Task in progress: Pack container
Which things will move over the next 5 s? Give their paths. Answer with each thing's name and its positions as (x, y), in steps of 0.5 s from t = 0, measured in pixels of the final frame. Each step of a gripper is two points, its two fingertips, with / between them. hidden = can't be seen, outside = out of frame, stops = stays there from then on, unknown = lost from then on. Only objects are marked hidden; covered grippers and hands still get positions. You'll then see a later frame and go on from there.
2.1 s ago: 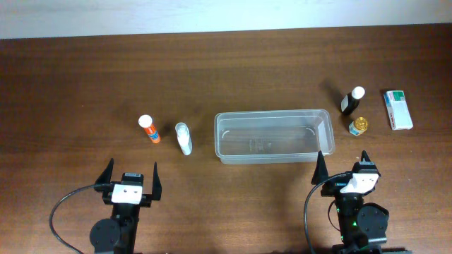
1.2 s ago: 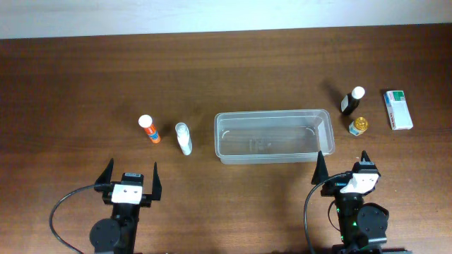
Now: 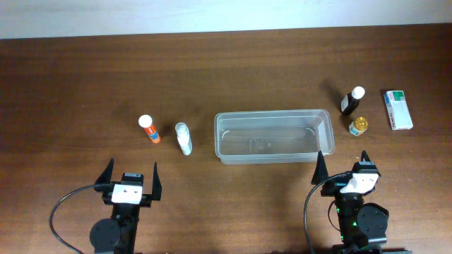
dark bottle with white cap: (352, 101) (352, 101) (352, 101) (352, 101) (352, 101) (352, 101) (352, 101) (352, 101) (355, 99) (352, 89) (329, 105)
robot's right gripper: (321, 153)/(358, 153) (318, 153)/(355, 152) (343, 127)/(389, 127) (361, 81)/(397, 88) (348, 89)/(378, 96) (343, 97)/(370, 101) (339, 98)/(358, 99) (348, 99)/(356, 99) (350, 101)/(354, 102) (359, 88)/(362, 89) (312, 116)/(316, 116)

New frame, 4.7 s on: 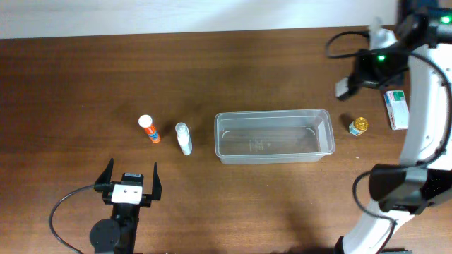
dark bottle with white cap: (349, 84) (316, 119) (309, 131) (314, 131) (310, 133) stops
robot's right gripper: (348, 83)/(352, 83) (302, 126)/(307, 125) (307, 127)/(311, 127) (312, 128)/(316, 128) (305, 132)/(313, 132) (308, 113)/(327, 113) (397, 85)/(435, 92) (389, 99)/(422, 102) (386, 114)/(417, 114) (384, 117)/(410, 117) (386, 114)/(406, 114)

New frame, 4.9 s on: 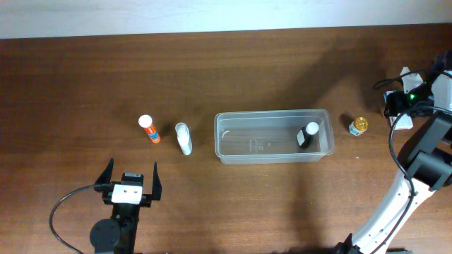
white and green box: (398, 110) (397, 104) (397, 97) (363, 65) (307, 86) (274, 129) (270, 136) (269, 138) (269, 140) stops
robot's right gripper: (385, 114)/(407, 114) (387, 113)/(400, 113) (389, 98)/(401, 100) (367, 55)/(379, 57) (291, 97)/(307, 93) (269, 141)/(283, 136) (274, 135)/(289, 130) (291, 133)/(293, 132) (274, 150)/(275, 150) (271, 153)/(271, 153) (280, 148)/(281, 148)

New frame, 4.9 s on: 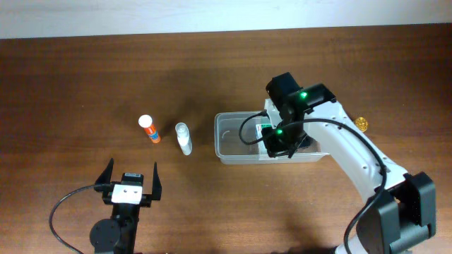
small jar with gold lid: (358, 126) (358, 126) (358, 126) (358, 126) (358, 126) (358, 126) (358, 126) (360, 127) (365, 123) (367, 116) (318, 111)
robot's right gripper: (273, 153)/(273, 153) (359, 114)/(385, 120) (359, 112)/(391, 118) (345, 118)/(371, 126) (343, 120)/(366, 128) (346, 121)/(367, 129) (349, 126)/(363, 131) (352, 126)/(361, 129) (358, 119)/(367, 123) (360, 110)/(370, 114) (306, 109)/(316, 108)

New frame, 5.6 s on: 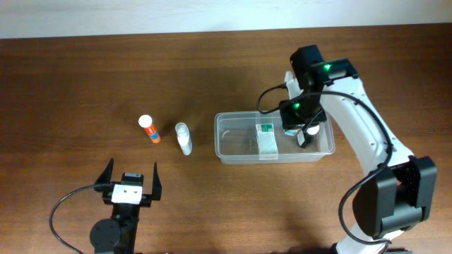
small jar with gold lid: (292, 128) (289, 140) (287, 142) (287, 144) (287, 146) stops
robot's left gripper: (114, 160)/(153, 163) (114, 160)/(153, 163) (114, 160)/(153, 163) (114, 160)/(153, 163) (114, 160)/(153, 163) (114, 160)/(153, 163) (114, 160)/(153, 163) (107, 153)/(149, 156) (119, 121)/(163, 143) (171, 93)/(206, 113) (168, 119)/(203, 120)
robot's right gripper: (285, 127)/(294, 126) (282, 139)/(291, 138) (279, 143)/(289, 142) (279, 139)/(291, 138) (280, 133)/(293, 131) (353, 69)/(395, 78) (387, 110)/(422, 129) (383, 114)/(417, 133) stops

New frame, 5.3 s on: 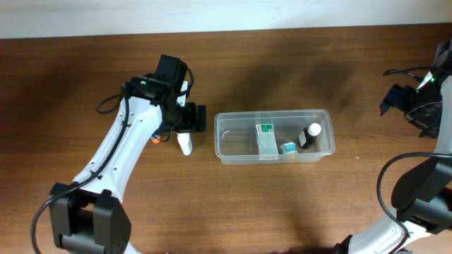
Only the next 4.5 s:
white bottle with clear cap: (184, 138) (184, 138) (184, 138) (184, 133) (198, 112) (244, 115) (244, 127) (245, 135) stops
robot's left gripper: (168, 129)/(202, 127) (170, 138)/(203, 135) (176, 137)/(192, 136) (179, 137)/(189, 136) (190, 95)/(201, 95) (240, 109)/(251, 112) (239, 121)/(251, 124) (239, 113)/(257, 119) (162, 70)/(200, 71) (134, 117)/(170, 113)

